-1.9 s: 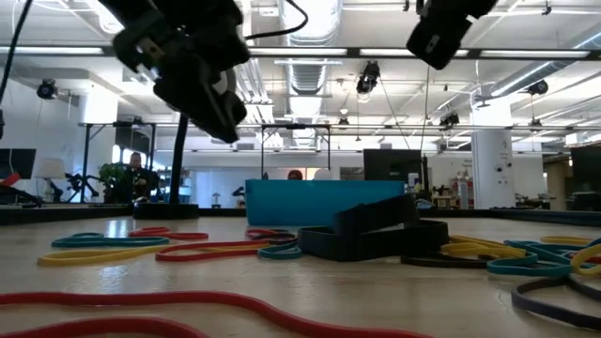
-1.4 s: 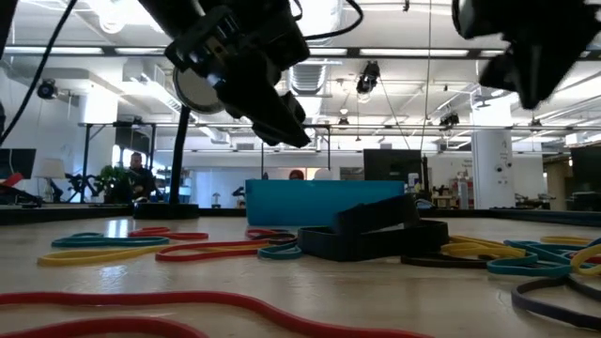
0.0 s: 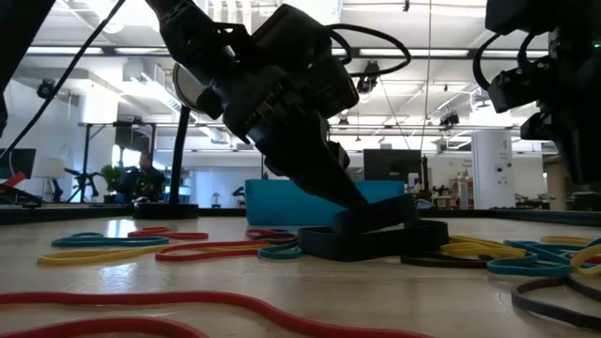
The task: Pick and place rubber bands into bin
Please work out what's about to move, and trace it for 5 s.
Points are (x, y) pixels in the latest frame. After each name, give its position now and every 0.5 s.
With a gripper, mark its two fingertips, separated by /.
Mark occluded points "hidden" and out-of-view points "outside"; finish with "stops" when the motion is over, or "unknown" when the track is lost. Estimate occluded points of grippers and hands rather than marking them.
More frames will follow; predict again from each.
wide black rubber band: (359, 225) (357, 223) (362, 191) (354, 126) (305, 167) hidden hidden hidden hidden hidden hidden
robot's left gripper: (361, 208)/(355, 203) (358, 212)/(355, 209) (362, 180)/(362, 180) (346, 107)/(346, 107) (292, 154)/(292, 154) (284, 160)/(286, 161) (288, 137)/(291, 137) (277, 62)/(277, 57) (271, 79)/(271, 73) stops
robot's right gripper: (589, 184)/(583, 185) (586, 183)/(580, 185) (585, 183)/(580, 185) (561, 180)/(557, 181) (548, 175)/(545, 177) (521, 168)/(519, 171) (528, 174)/(524, 177) outside (598, 201)/(586, 206) (599, 241)/(580, 244) outside/(598, 248)

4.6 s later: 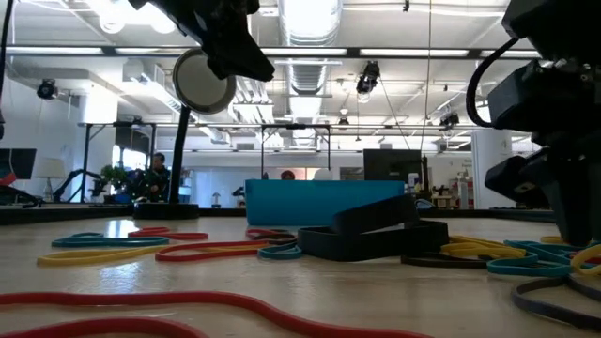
green rubber band: (578, 251) (583, 245) (588, 240) (580, 218) (510, 141) (406, 120) (369, 147) hidden hidden hidden hidden
robot's left gripper: (272, 78)/(272, 72) (272, 77)/(273, 71) (274, 75)/(275, 69) (275, 74)/(275, 68) (280, 67)/(282, 60) (284, 61)/(285, 54) (284, 61)/(286, 54) (284, 61)/(286, 53) (277, 70)/(278, 63) (211, 119)/(204, 112) (161, 187)/(154, 184)
robot's right gripper: outside/(579, 248) outside outside (586, 218)/(586, 218) (470, 118)/(470, 118) (399, 114)/(399, 114) (360, 151)/(361, 151) (355, 179)/(355, 179) (349, 165)/(352, 165) (375, 126)/(373, 132) (422, 97)/(419, 105)

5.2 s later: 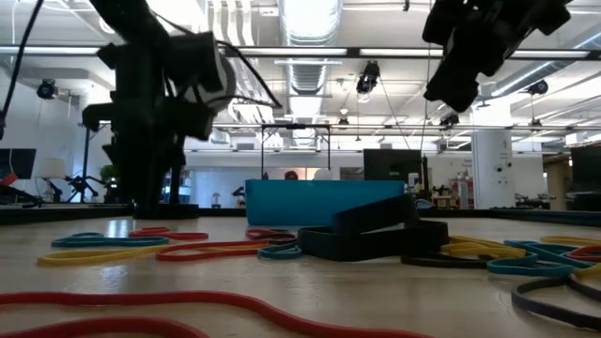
red rubber band: (167, 234) (169, 234) (170, 234) (170, 234) (168, 234) (164, 236) (161, 236) (162, 234) (164, 232) (167, 236) (203, 195)
robot's left gripper: (151, 210)/(144, 208) (165, 230)/(159, 229) (154, 232)/(145, 227) (154, 213)/(148, 213) (145, 228)/(139, 228) (139, 231)/(132, 226) (159, 237)/(148, 231) (174, 231)/(163, 225) (162, 270)/(151, 272) (166, 268)/(166, 268) (241, 178)/(241, 178)
robot's right gripper: (428, 91)/(426, 97) (437, 82)/(434, 89) (439, 82)/(436, 89) (438, 82)/(436, 89) (433, 85)/(431, 91) stops

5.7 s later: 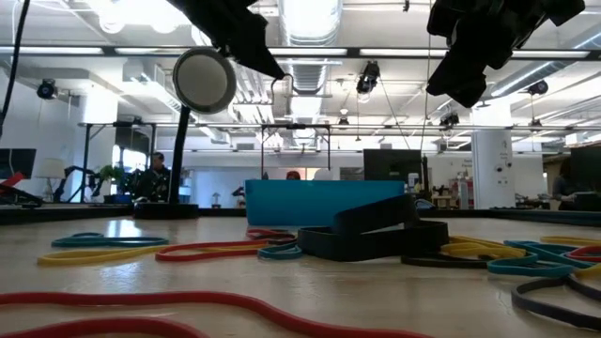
red rubber band: (283, 96) (282, 139) hidden hidden hidden hidden hidden hidden hidden hidden hidden
robot's left gripper: (281, 75)/(281, 75) (281, 117)/(281, 117) (286, 139)/(288, 141) (283, 118)/(286, 118) (284, 103)/(288, 102) stops
robot's right gripper: (430, 87)/(428, 93) (423, 80)/(421, 85) (420, 79)/(419, 84) (555, 159)/(547, 163) (553, 212)/(538, 214) (584, 260)/(560, 256) (583, 257)/(568, 251) (593, 260)/(585, 258) outside outside outside

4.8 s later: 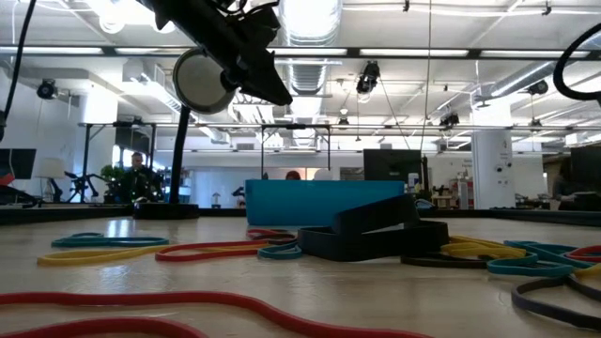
yellow rubber band: hidden hidden hidden hidden hidden (529, 137) (442, 78) (395, 93) (365, 132) hidden hidden
robot's right gripper: outside outside outside outside outside (525, 123)/(524, 123) (426, 40)/(426, 40) (383, 74)/(383, 74) (361, 122)/(361, 122) (343, 151)/(344, 152) (355, 137)/(355, 146)

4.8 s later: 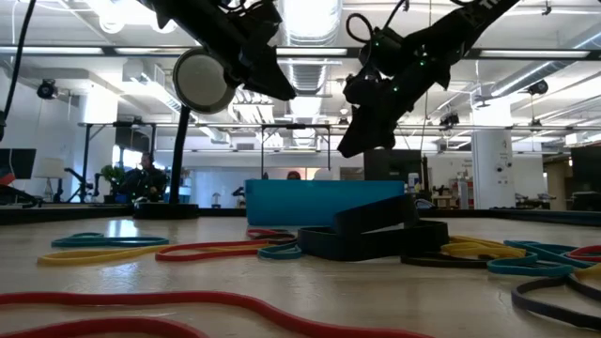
thin dark rubber band: (272, 237) (272, 237) (272, 237) (272, 237) (273, 237) (272, 233) (291, 171) (298, 146) (288, 171) hidden hidden
red rubber band: (222, 246) (222, 246) (222, 246) (222, 246) (222, 246) (226, 244) (236, 242) (241, 242) stops
robot's left gripper: (289, 97)/(293, 95) (263, 126)/(258, 121) (275, 170)/(265, 168) (280, 213)/(266, 216) (274, 238)/(259, 240) (269, 243)/(268, 243) (295, 153)/(295, 153) (307, 100)/(307, 100) (292, 157)/(292, 157) (291, 159)/(293, 162) (292, 105)/(296, 104)
robot's right gripper: (339, 150)/(342, 155) (390, 120)/(385, 131) (441, 117)/(435, 127) (493, 104)/(487, 117) (492, 98)/(487, 110) (494, 102)/(490, 111) (488, 107)/(484, 114) (475, 114)/(472, 120) (446, 95)/(441, 104) (459, 133)/(436, 154) (433, 211)/(414, 222)

